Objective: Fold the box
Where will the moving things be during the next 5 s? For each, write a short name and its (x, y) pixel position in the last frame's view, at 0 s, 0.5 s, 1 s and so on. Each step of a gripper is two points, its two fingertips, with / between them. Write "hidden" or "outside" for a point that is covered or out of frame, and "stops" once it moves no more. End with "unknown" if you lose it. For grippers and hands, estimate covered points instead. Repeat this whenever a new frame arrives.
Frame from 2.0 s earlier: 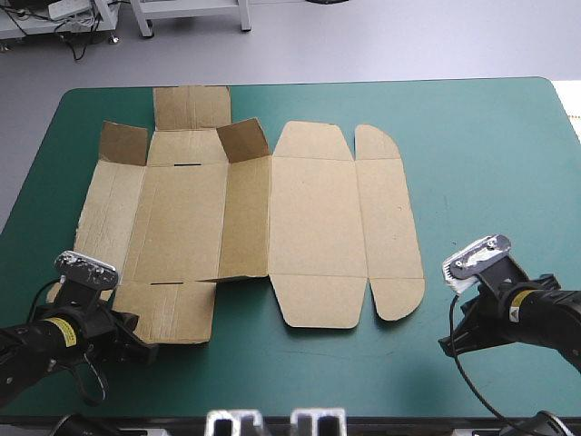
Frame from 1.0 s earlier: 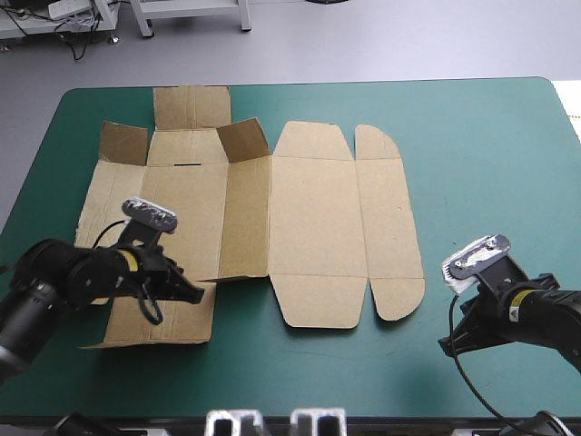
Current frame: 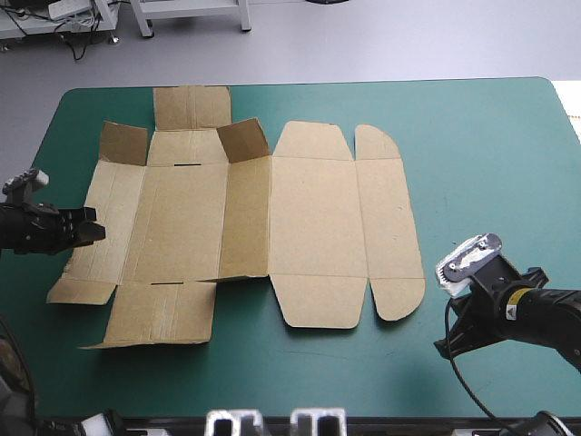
brown cardboard box: (240, 218) (240, 218) (240, 218) (240, 218) (265, 213) (301, 205) (317, 187) (304, 245) (301, 274) (298, 283) (293, 286)
left gripper: (104, 232)/(98, 238) (87, 206)/(78, 213) (89, 230)/(79, 243) (103, 237)/(98, 242) (145, 237)/(142, 241) (177, 228)/(174, 232) (185, 166)/(181, 170) (216, 154)/(215, 149) (229, 168)/(228, 161) (232, 179)/(232, 173) (234, 187)/(234, 181)
right gripper: (443, 345)/(458, 311) (441, 345)/(456, 310) (441, 345)/(456, 310) (438, 340)/(453, 305) (438, 337)/(452, 302) (437, 333)/(450, 298) (433, 321)/(446, 285) (436, 248)/(450, 203) (404, 158)/(421, 124) (390, 137)/(404, 116) (392, 158)/(401, 148)

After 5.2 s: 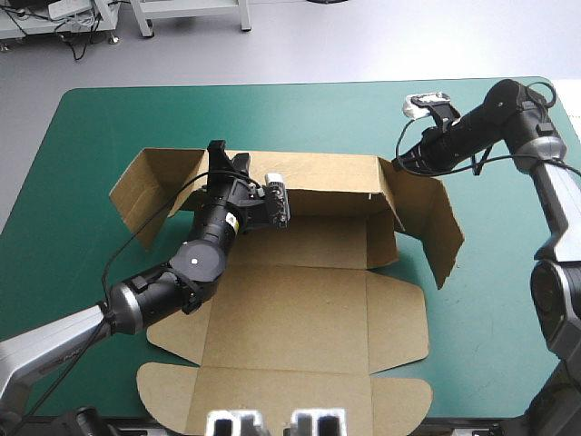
brown cardboard box: (291, 288) (278, 290) (276, 291) (274, 296) (272, 297) (274, 296) (273, 294) (272, 293) (307, 280) (329, 282) (336, 283)
left gripper: (235, 191)/(235, 184) (235, 191)/(235, 184) (235, 193)/(235, 187) (237, 206)/(237, 199) (236, 211)/(236, 204) (241, 204)/(241, 198) (251, 197)/(251, 190) (270, 201)/(269, 194) (279, 209)/(279, 185) (225, 189)/(239, 199) (174, 179)/(197, 205)
right gripper: (393, 167)/(399, 162) (392, 215)/(395, 210) (382, 238)/(383, 233) (372, 253)/(373, 247) (362, 267)/(362, 261) (345, 246)/(345, 240) (352, 234)/(352, 227) (355, 221)/(358, 215) (373, 210)/(384, 203) (393, 212)/(406, 203) (393, 200)/(407, 192)

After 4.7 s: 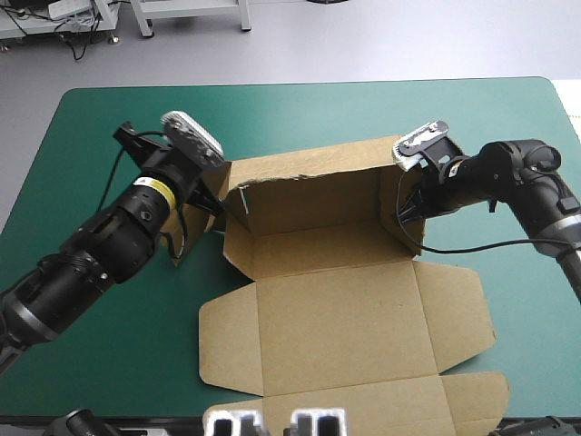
brown cardboard box: (335, 285) (337, 282) (336, 273) (329, 258) (326, 252) (325, 251) (321, 248) (359, 179) (368, 180) (378, 181) (371, 182)
left gripper: (196, 178)/(218, 207) (159, 180)/(183, 204) (133, 182)/(158, 203) (128, 182)/(154, 203) (110, 201)/(137, 227) (99, 232)/(129, 261) (102, 228)/(132, 257) (98, 211)/(129, 240) (134, 200)/(152, 220) (170, 190)/(174, 201) (187, 168)/(187, 175)
right gripper: (400, 214)/(413, 205) (388, 191)/(403, 183) (375, 167)/(393, 161) (373, 144)/(391, 145) (369, 152)/(389, 151) (355, 172)/(379, 164) (360, 169)/(368, 165) (421, 91)/(430, 87) (439, 88)/(447, 87) (456, 85)/(464, 86) (454, 78)/(462, 82)

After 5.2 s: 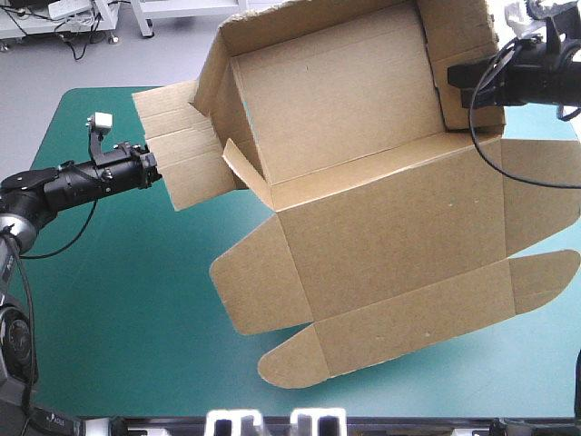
brown cardboard box: (364, 182) (362, 183) (350, 184) (371, 187) (366, 187) (362, 187) (354, 188) (343, 190) (332, 192) (321, 204) (322, 213)
left gripper: (189, 157)/(189, 164) (147, 148)/(147, 154) (168, 156)/(168, 163) (202, 148)/(202, 154) (207, 146)/(207, 153) (213, 145)/(213, 151) (219, 144)/(218, 151) (224, 142)/(221, 151) (228, 141)/(224, 151) (226, 158)/(208, 170) (235, 154)/(215, 167)
right gripper: (448, 75)/(457, 79) (450, 76)/(458, 79) (442, 75)/(450, 78) (446, 89)/(454, 92) (436, 87)/(444, 91) (427, 86)/(435, 90) (413, 89)/(421, 92) (395, 97)/(403, 97) (377, 104)/(385, 102) (358, 111)/(366, 109) (364, 121)/(372, 119)

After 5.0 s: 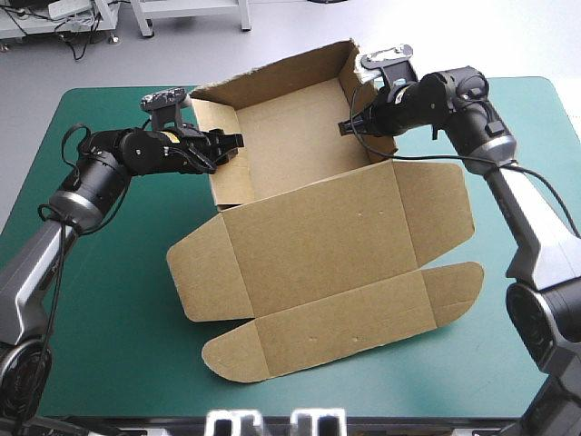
brown cardboard box: (322, 213) (324, 241) (328, 251) (327, 264) (316, 269) (321, 270) (326, 270) (330, 271) (330, 271) (330, 271) (354, 265)
left gripper: (235, 154)/(215, 167) (236, 169)/(217, 175) (251, 170)/(235, 174) (252, 183)/(243, 184) (249, 185)/(240, 186) (251, 173)/(238, 178) (253, 160)/(236, 169) (225, 154)/(220, 174) (155, 229)/(167, 261) (118, 288)/(132, 326) (107, 297)/(123, 337)
right gripper: (364, 122)/(372, 120) (373, 156)/(381, 155) (385, 172)/(393, 170) (381, 188)/(389, 186) (374, 196)/(383, 194) (371, 185)/(387, 180) (368, 174)/(390, 166) (374, 163)/(396, 158) (380, 163)/(396, 163) (375, 180)/(396, 177) (390, 176)/(406, 173)

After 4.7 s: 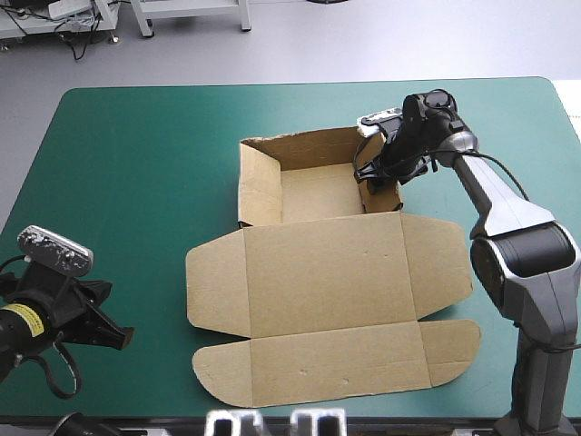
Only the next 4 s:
brown cardboard box: (330, 271) (376, 259) (478, 216) (491, 223) stops
left gripper: (107, 297)/(123, 337) (107, 297)/(123, 337) (107, 297)/(123, 337) (105, 296)/(122, 335) (101, 294)/(119, 333) (96, 292)/(116, 331) (100, 297)/(119, 335) (110, 306)/(127, 342) (116, 312)/(132, 346)
right gripper: (372, 190)/(397, 185) (406, 164)/(415, 161) (547, 139)/(555, 139) (563, 154)/(579, 155) (521, 108)/(537, 102) (479, 62)/(495, 49) (457, 119)/(472, 96) (448, 240)/(461, 207) (442, 310)/(455, 271)

